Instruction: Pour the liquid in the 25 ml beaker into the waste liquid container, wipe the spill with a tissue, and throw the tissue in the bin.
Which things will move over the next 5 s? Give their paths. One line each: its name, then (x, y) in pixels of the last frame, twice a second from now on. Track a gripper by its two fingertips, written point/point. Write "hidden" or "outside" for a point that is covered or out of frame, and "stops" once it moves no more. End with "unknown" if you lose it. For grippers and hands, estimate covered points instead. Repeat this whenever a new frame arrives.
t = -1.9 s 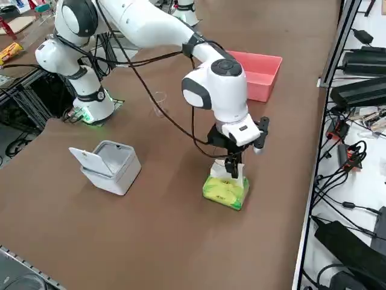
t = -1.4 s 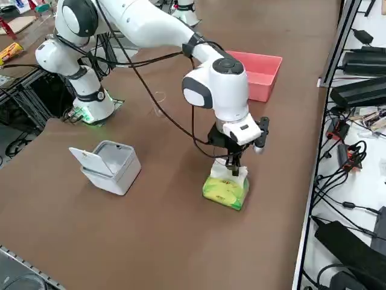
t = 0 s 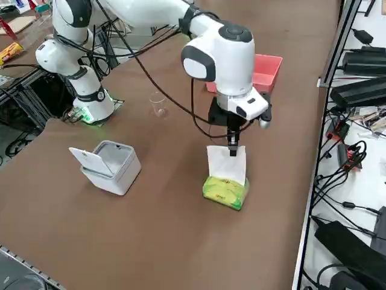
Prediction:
white tissue: (227, 166) (232, 151) (239, 133) (246, 115) (246, 100) (247, 85) (247, 87) (247, 89) (247, 92) (246, 93) (245, 94)
gripper: (233, 152)/(233, 152) (234, 130)/(234, 130) (242, 116)/(242, 115) (247, 95)/(247, 95) (250, 73)/(249, 72) (246, 65)/(246, 65) (246, 70)/(246, 69) (245, 74)/(245, 73) (244, 77)/(244, 76) (244, 79)/(244, 78) (244, 82)/(244, 81)

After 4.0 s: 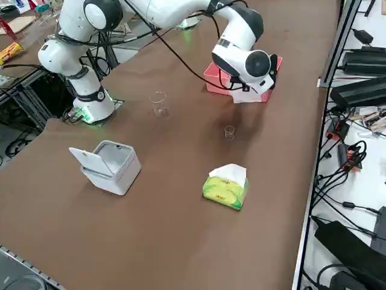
white tissue: (247, 92) (246, 93) (245, 94) (244, 95) (243, 97) (242, 99) (241, 101) stops
gripper: (244, 77)/(244, 76) (244, 79)/(244, 78) (244, 82)/(244, 81) (245, 83)/(245, 83) (244, 86)/(244, 85) (243, 90)/(243, 89) (243, 93)/(243, 92) (243, 95)/(243, 94) (242, 97)/(242, 97) stops

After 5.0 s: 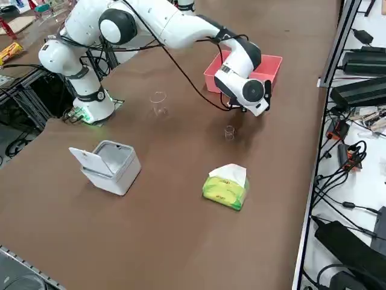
white tissue: (241, 103) (241, 104) (241, 104) (241, 103) (242, 102) (244, 100) (232, 99) (220, 99) (203, 101) (169, 109) (137, 116)
gripper: (242, 98)/(242, 97) (242, 99)/(242, 98) (242, 99)/(242, 98) (242, 99)/(242, 98) (244, 97)/(245, 96) (243, 90)/(243, 89) (235, 84)/(235, 83) (225, 79)/(225, 78) (201, 84)/(201, 83) (165, 92)/(165, 91) (127, 93)/(128, 92)

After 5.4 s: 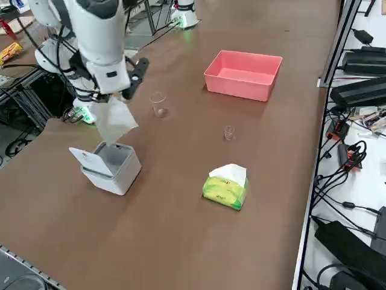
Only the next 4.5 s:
white tissue: (115, 121) (106, 126) (98, 132) (98, 142) (106, 155) (111, 164) stops
gripper: (106, 98)/(107, 96) (94, 108)/(95, 106) (86, 112)/(87, 111) (83, 117)/(86, 113) (80, 122)/(87, 114) (82, 126)/(95, 109) (118, 117)/(130, 94) (147, 102)/(157, 79) (173, 74)/(181, 55) (186, 57)/(193, 39)

